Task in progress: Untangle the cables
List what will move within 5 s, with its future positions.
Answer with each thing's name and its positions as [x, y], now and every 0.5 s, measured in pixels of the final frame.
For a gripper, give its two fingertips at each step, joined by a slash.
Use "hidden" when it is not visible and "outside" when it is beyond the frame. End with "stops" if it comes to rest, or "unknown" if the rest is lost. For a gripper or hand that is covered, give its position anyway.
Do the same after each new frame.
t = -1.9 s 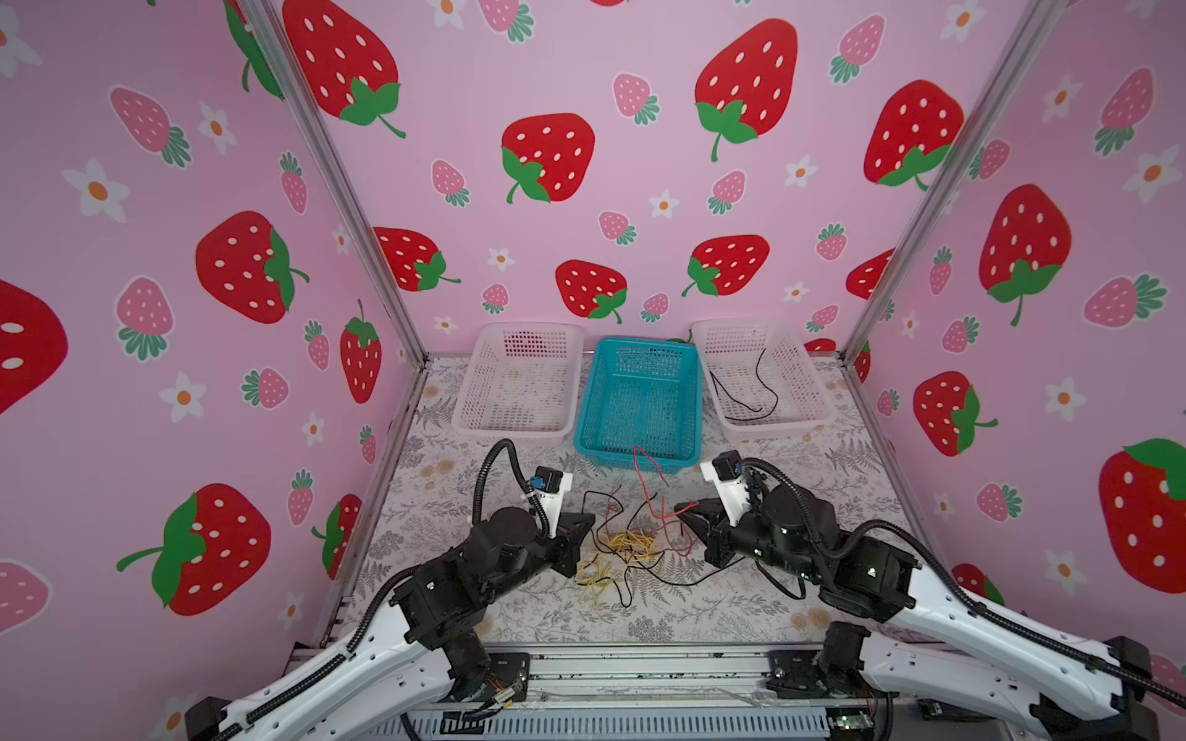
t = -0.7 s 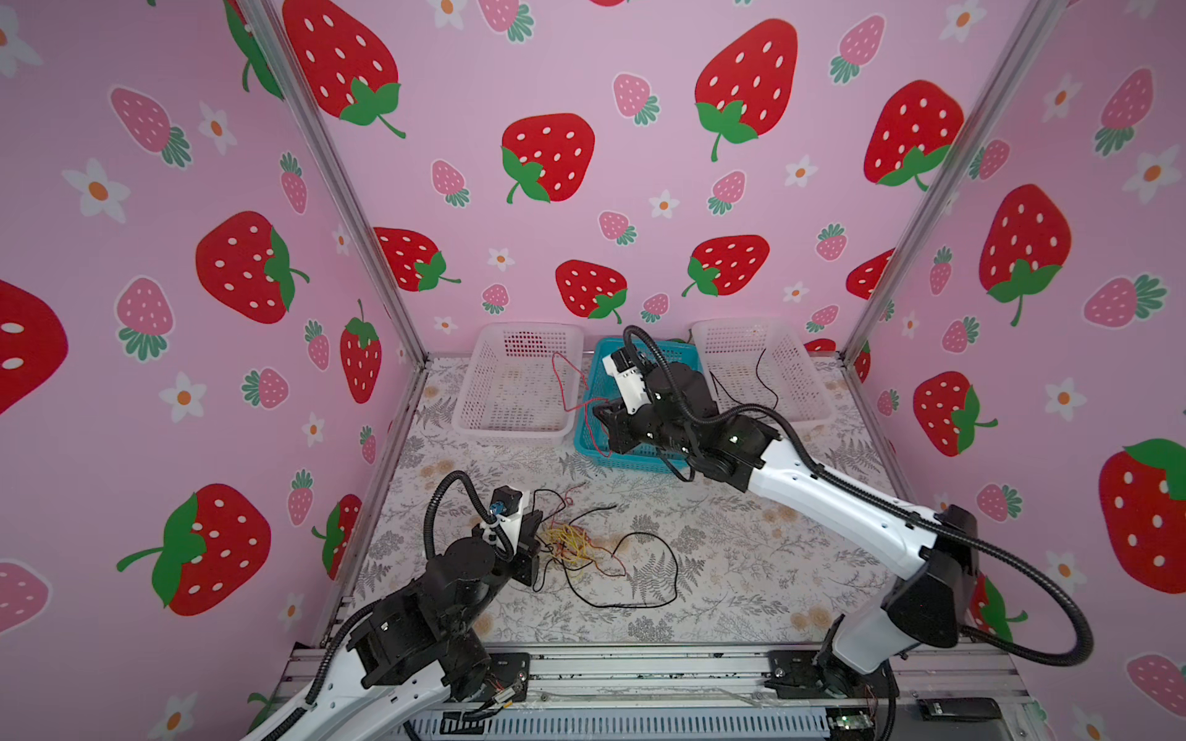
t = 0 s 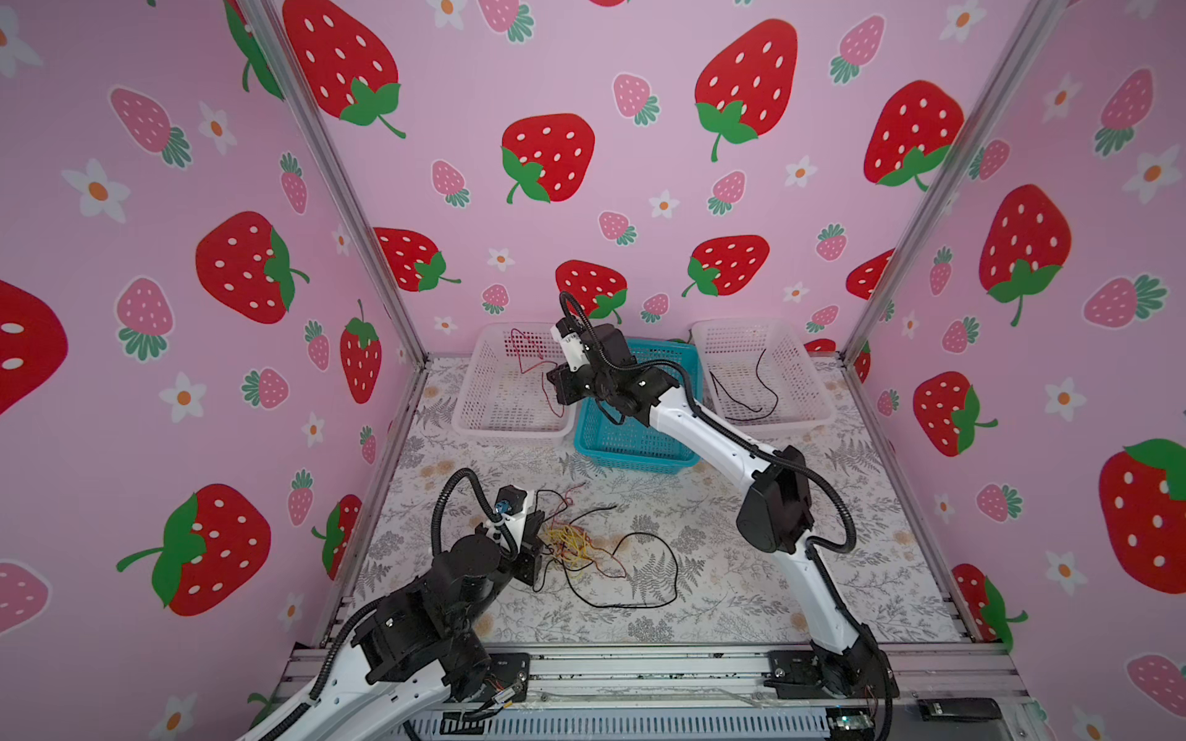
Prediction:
red cable: [530, 359] [528, 385] [520, 403] stops
thin black cable: [550, 528] [550, 528] [550, 528] [552, 527] [554, 525] [546, 512] [535, 470] [539, 447] [555, 448] [563, 457] [582, 473]
yellow cable: [571, 545] [571, 545] [571, 545] [571, 546] [571, 548] [571, 535] [569, 537] [575, 538] [580, 537] [588, 535] [607, 527]
red cable: [589, 546] [589, 546] [589, 546] [589, 547] [588, 548] [586, 544] [588, 544] [598, 546] [606, 546] [610, 543] [637, 532]
robot's left gripper: [542, 514]/[543, 514] [543, 515]/[543, 515] [544, 515]/[544, 515] [541, 511]/[541, 511] [550, 505]/[550, 505] [543, 494]/[544, 494] [512, 445]/[512, 445] [511, 422]/[511, 423] [540, 426]/[540, 427] [542, 441]/[542, 441] [560, 472]/[561, 473]
robot's right gripper: [547, 376]/[547, 376] [537, 393]/[542, 391] [538, 396]/[553, 390] [595, 472]/[607, 457] [579, 549]/[587, 530] [584, 544]/[584, 543] [602, 556]/[602, 556] [607, 552]/[613, 542] [600, 516]/[615, 489] [591, 487]/[591, 486] [593, 448]/[594, 448]

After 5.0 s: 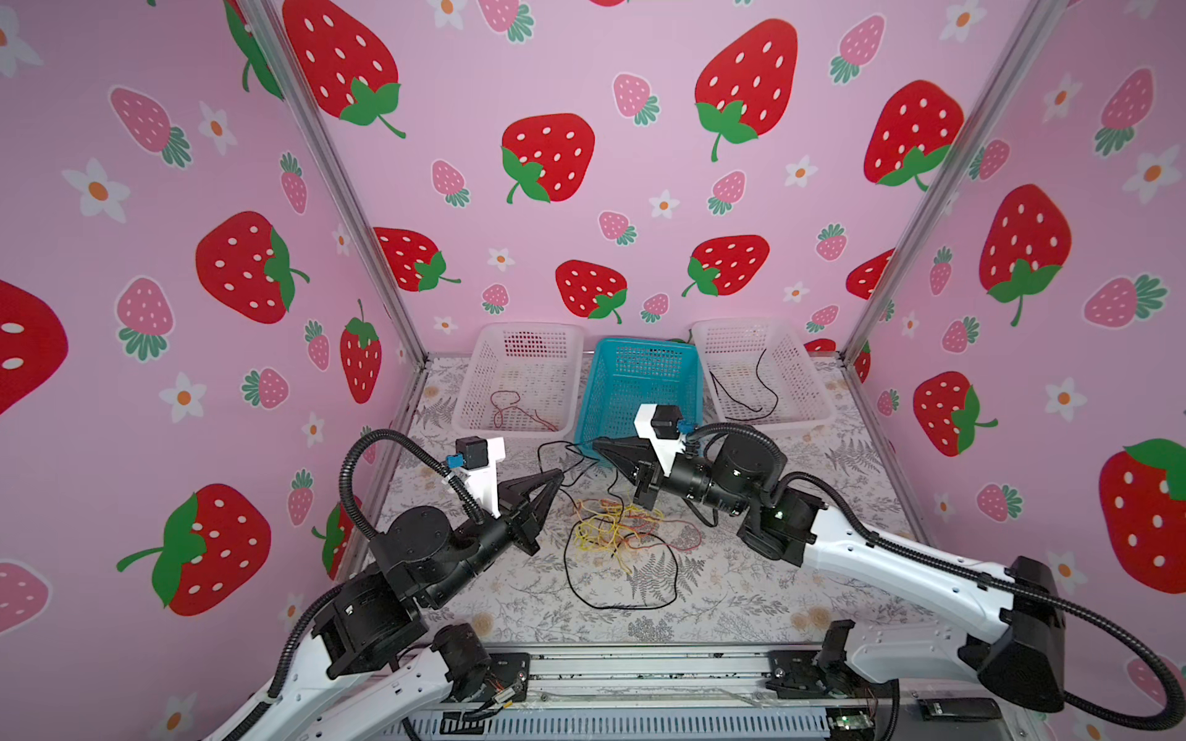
thin black cable: [584, 474] [584, 484] [590, 491] [597, 495] [599, 495] [599, 495] [597, 488] [618, 477] [637, 448] [639, 440] [640, 437]
yellow cable: [608, 526] [594, 555] [598, 568] [604, 571] [604, 572] [604, 572] [604, 572] [605, 564] [633, 535] [637, 529] [633, 522]
red cable: [639, 532] [607, 547] [599, 558] [600, 564] [600, 565] [600, 565] [602, 564] [606, 556] [649, 530] [677, 543] [667, 544]
robot's left gripper: [561, 473]/[561, 473] [571, 475]/[572, 475] [583, 482]/[583, 482] [590, 482]/[591, 482] [591, 483]/[592, 483] [591, 481]/[592, 481] [586, 481]/[586, 481] [560, 489]/[578, 492] [573, 524]/[599, 527] [604, 536]/[629, 539] [615, 543]/[640, 546]
robot's right gripper: [593, 446]/[594, 446] [591, 465]/[591, 465] [590, 496]/[595, 482] [587, 505]/[594, 485] [586, 501]/[598, 480] [571, 503]/[583, 482] [569, 491]/[574, 484] [591, 471]/[591, 471] [612, 426]/[613, 426] stops

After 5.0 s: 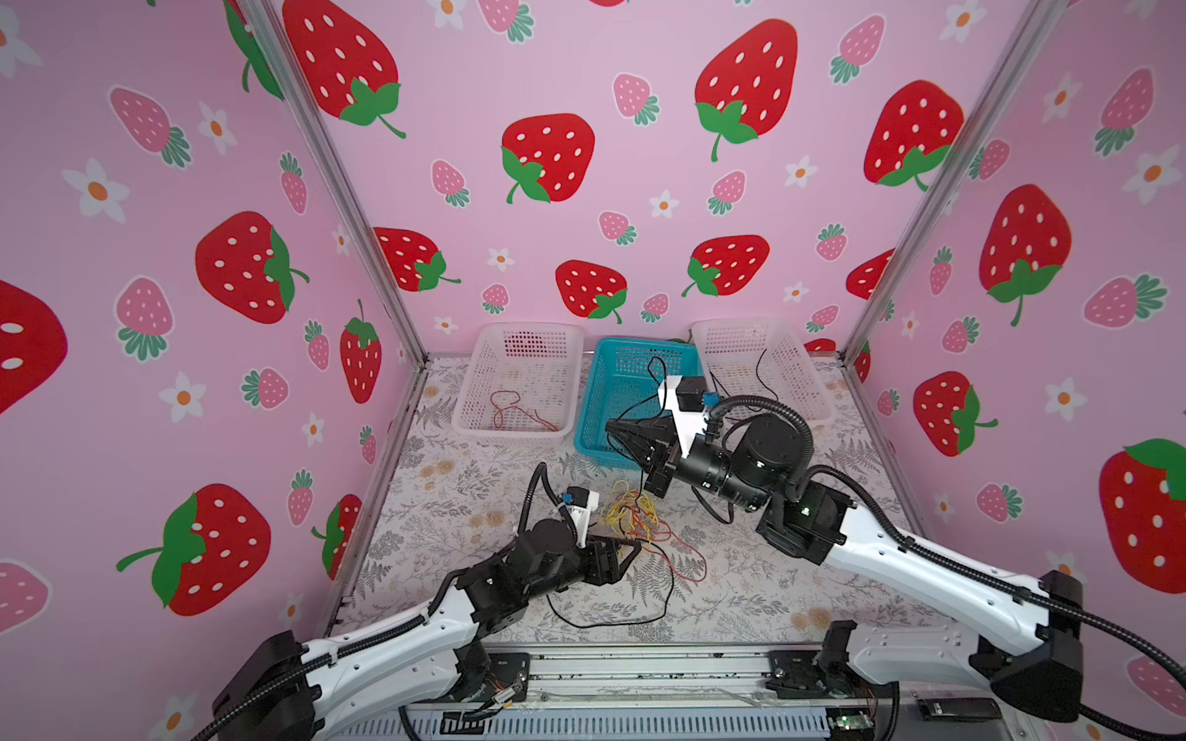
thin black cable: [639, 437] [642, 440] [641, 446] [640, 453] [667, 448] [720, 434] [743, 399] [766, 363] [778, 325] [788, 287] [771, 339]
yellow cable: [634, 522] [628, 521] [637, 532] [647, 543] [653, 549] [645, 568] stops
red cable: [667, 545] [664, 536] [660, 559] [647, 583] [633, 590] [621, 606] stops
robot's left gripper: [615, 542]/[639, 546] [621, 541]/[645, 543] [618, 541]/[641, 541] [634, 543]/[645, 543] [635, 546]/[636, 546] [620, 561]/[630, 562] [613, 569]/[624, 570] [606, 527]/[624, 528] [569, 477]/[610, 487] [519, 479]/[567, 490] [514, 473]/[563, 484]
robot's right gripper: [608, 425]/[608, 425] [604, 430]/[604, 430] [609, 430]/[609, 430] [601, 442]/[601, 441] [632, 425]/[633, 425] [675, 384]/[676, 383] [704, 368]/[704, 367] [744, 310]/[744, 310] [787, 254]/[787, 254] [777, 239]/[777, 239] [762, 294]/[762, 294]

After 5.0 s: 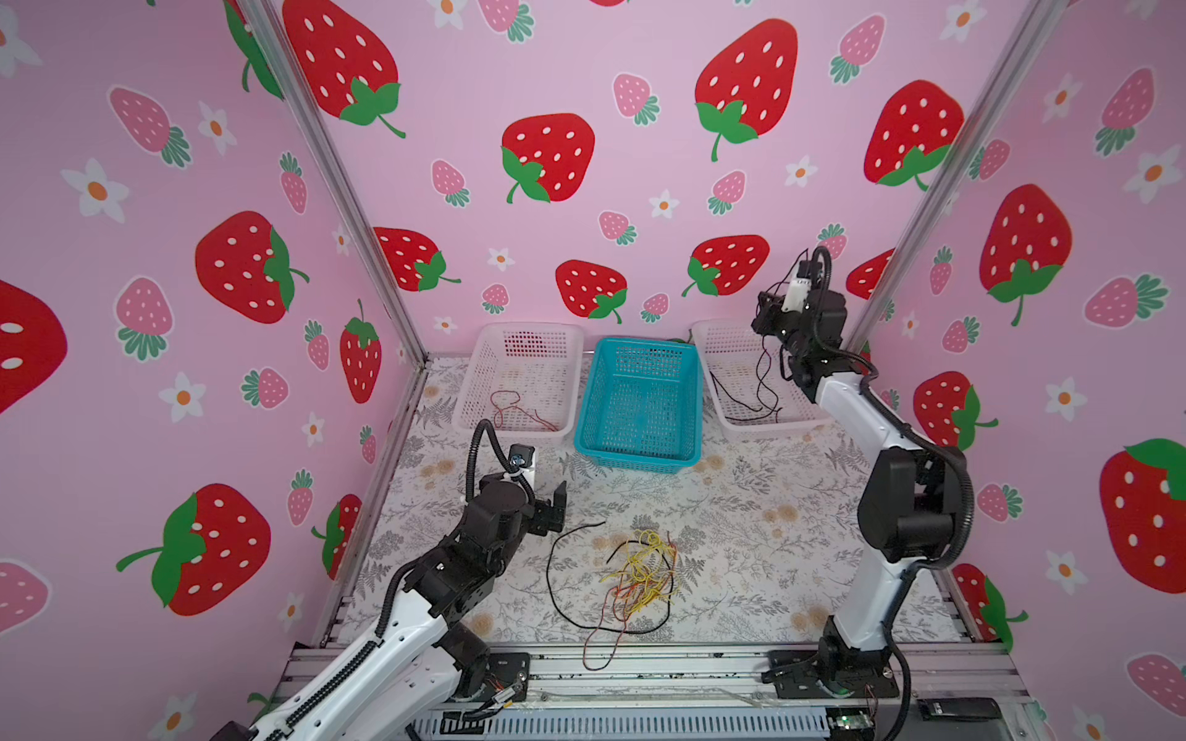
thin black cable: [771, 339] [745, 380] [739, 383] stops
yellow cable: [643, 574] [643, 574] [643, 574] [643, 574] [641, 574] [638, 573] [635, 554] [640, 520] [646, 518] [644, 526] [637, 517]
red cable: [617, 609] [617, 609] [617, 609] [617, 609] [617, 609] [617, 609] [612, 587] [620, 538] [627, 546] [618, 553] [614, 546]
robot's left gripper: [514, 473]/[563, 484] [515, 472]/[564, 484] [519, 473]/[567, 486] [534, 480]/[580, 499] [535, 482]/[580, 502] [535, 482]/[580, 502] [539, 485]/[583, 506] [568, 493]/[606, 509] [597, 523]/[617, 528] stops
robot's right gripper: [762, 294]/[762, 294] [752, 332]/[763, 337] [738, 336]/[760, 347] [676, 470]/[699, 469] [659, 547]/[679, 536] [659, 548]/[669, 541] [664, 534]/[664, 534] [675, 502]/[676, 502] stops

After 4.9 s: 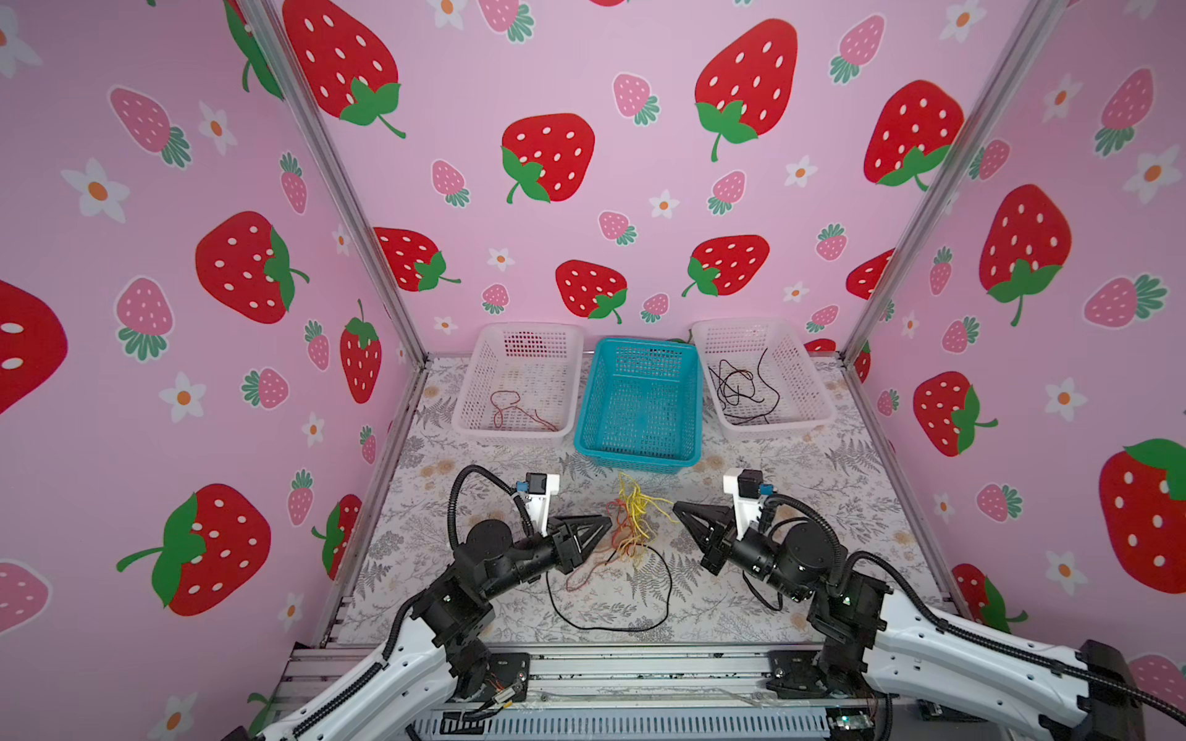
yellow cable: [636, 517] [638, 522] [628, 535] [626, 535] [632, 541] [639, 551] [635, 560] stops
red cable: [610, 545] [632, 555] [627, 568] [628, 571] [621, 575] [624, 586] stops
robot's right gripper: [675, 506]/[676, 506] [664, 512]/[665, 512] [655, 526]/[656, 525] [651, 531]/[651, 531] [666, 532]/[666, 532] [669, 540]/[669, 540] [665, 552]/[665, 551] stops

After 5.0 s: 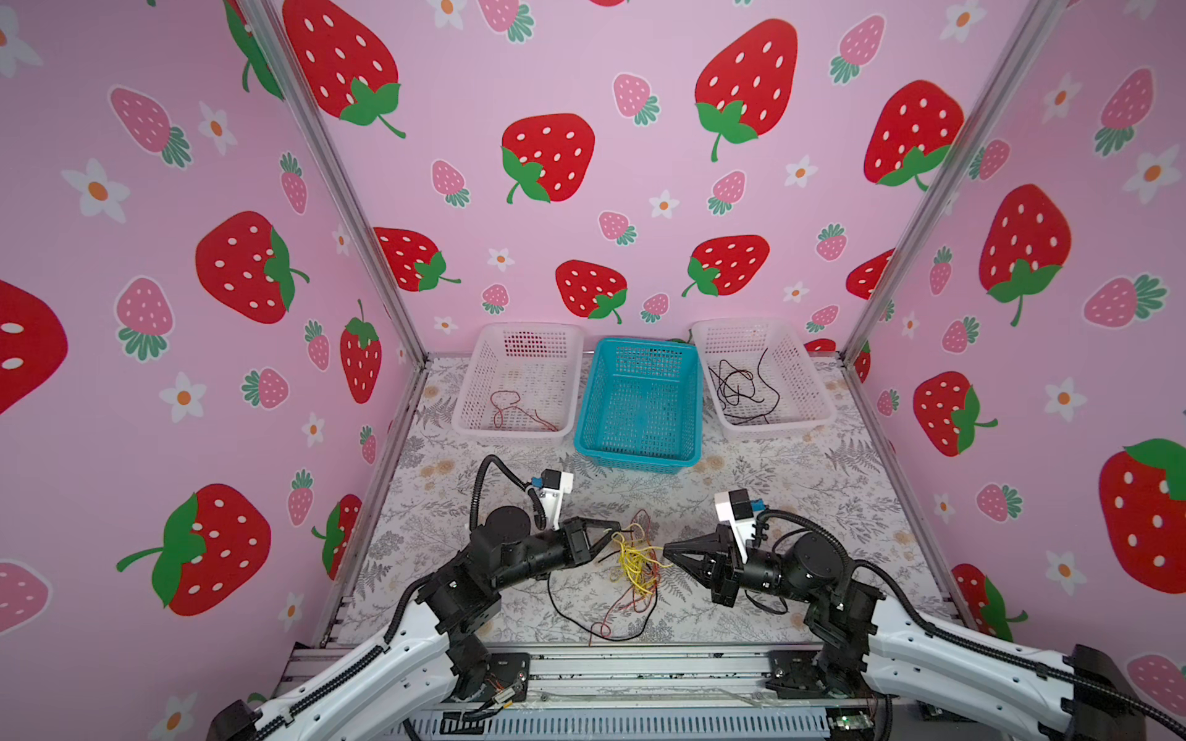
thick black cable: [604, 587] [604, 587] [604, 591] [609, 606] [612, 611] [612, 611] [605, 607] [596, 600] [578, 578] [564, 564] [595, 564]
yellow cable: [636, 561] [639, 558] [632, 539] [644, 536] [636, 542] [624, 550] [618, 553] [607, 561] [587, 556] [579, 544] [621, 534]
red cable: [626, 585] [630, 587] [632, 591] [636, 583] [621, 580] [607, 580] [600, 580] [588, 575] [568, 562] [566, 552] [626, 554]
robot's left gripper: [617, 527]/[619, 527] [616, 532]/[616, 532] [617, 527]/[617, 527] [603, 536]/[603, 536] [574, 530]/[574, 530] [550, 530]/[551, 530] [563, 525]/[563, 525] [565, 521]/[565, 521] [559, 518]/[559, 518] [518, 482]/[518, 482] [503, 459]/[503, 459]
robot's right gripper: [665, 549]/[665, 548] [670, 541]/[670, 541] [650, 499]/[650, 499] [699, 464]/[699, 464] [730, 489]/[730, 489] [735, 510]/[736, 510] [689, 521]/[690, 521] [657, 524]/[657, 524] [627, 583]/[627, 583] [688, 562]/[688, 562] [730, 555]/[730, 555]

